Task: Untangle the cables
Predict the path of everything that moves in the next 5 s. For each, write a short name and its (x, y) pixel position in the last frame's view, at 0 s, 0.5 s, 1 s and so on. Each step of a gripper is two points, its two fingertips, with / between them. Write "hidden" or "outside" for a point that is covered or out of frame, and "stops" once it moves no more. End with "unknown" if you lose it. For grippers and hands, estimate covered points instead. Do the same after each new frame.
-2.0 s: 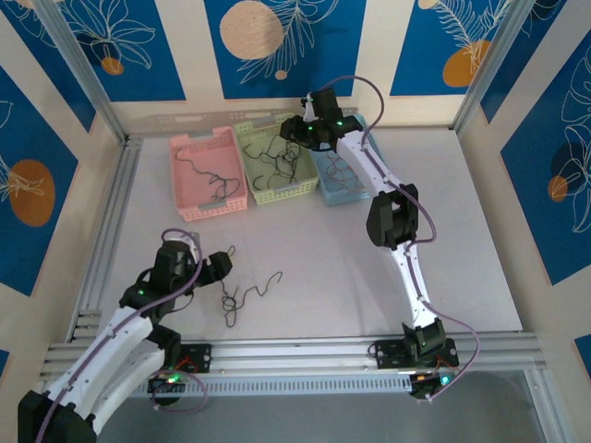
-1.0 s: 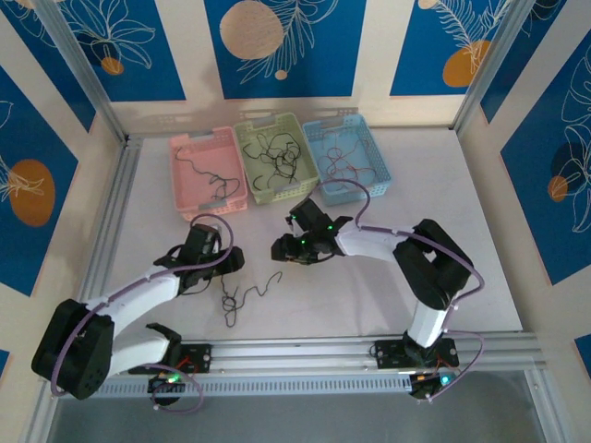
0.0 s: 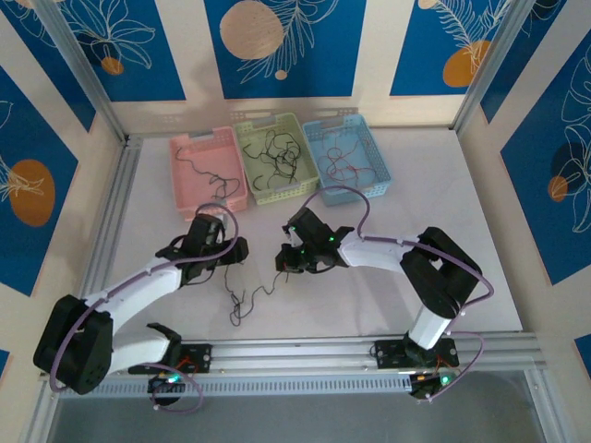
short black cable: (258, 294) (259, 294) (260, 294) (265, 288) (282, 255) (337, 250) (327, 260) (307, 218) (278, 159) (269, 153) (271, 162)
long black cable: (234, 292) (235, 293) (237, 295) (237, 286) (231, 236) (332, 219) (352, 210) stops
robot's left gripper: (225, 250)/(244, 247) (228, 256)/(249, 255) (222, 268)/(243, 267) (232, 273)/(233, 273) (201, 234)/(202, 234) (129, 229)/(130, 229) (175, 234)/(182, 233) (208, 241)/(223, 241) (204, 246)/(223, 246) (204, 247)/(224, 247) (199, 250)/(220, 251)
robot's right gripper: (278, 267)/(278, 267) (279, 268)/(279, 268) (279, 268)/(280, 268) (279, 268)/(280, 268) (303, 253)/(303, 253) (374, 236)/(375, 236) (363, 242)/(363, 242) (339, 210)/(340, 210) (304, 138)/(305, 138) (286, 137)/(300, 142) (362, 201)/(372, 210)

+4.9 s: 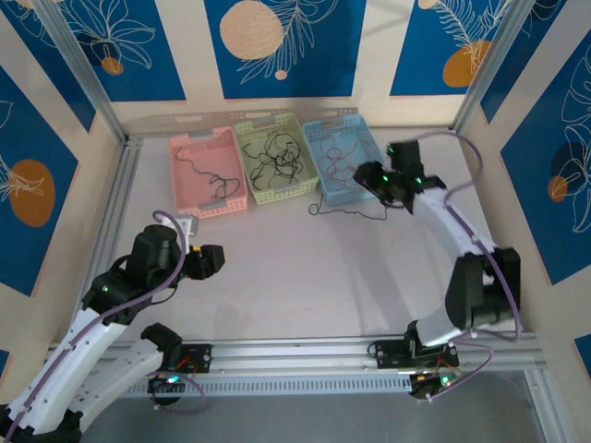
long black cable: (348, 209) (348, 209) (347, 206) (345, 202) (344, 205) (342, 214) (352, 184) (305, 165) (276, 153) stops
robot's left gripper: (201, 249)/(222, 250) (198, 250)/(219, 251) (198, 250)/(219, 251) (198, 250)/(219, 251) (198, 250)/(220, 251) (198, 250)/(220, 251) (198, 250)/(220, 251) (198, 250)/(219, 251) (197, 250)/(219, 251) (193, 248)/(217, 248) (169, 237)/(206, 232)
robot's right gripper: (355, 176)/(367, 184) (351, 213)/(357, 223) (350, 209)/(353, 218) (351, 208)/(353, 217) (348, 206)/(351, 216) (347, 211)/(347, 212) (353, 187)/(353, 187) (304, 119)/(304, 119) (278, 141)/(284, 142) (283, 138)/(294, 139) (349, 192)/(374, 192)

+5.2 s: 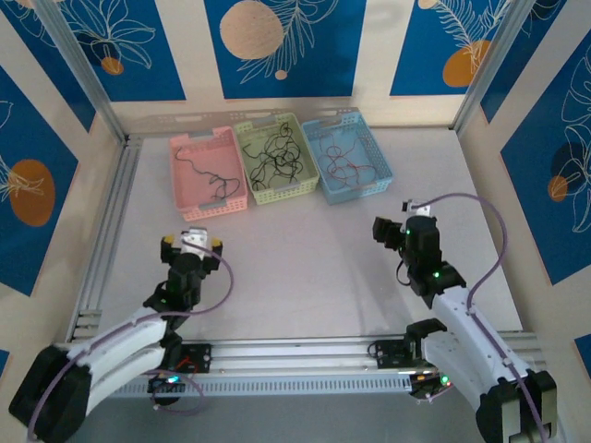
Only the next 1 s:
robot's left gripper: (174, 235)/(210, 238) (173, 221)/(206, 223) (173, 208)/(205, 210)
robot's right gripper: (383, 218)/(409, 221) (395, 220)/(414, 224) (378, 204)/(408, 205)

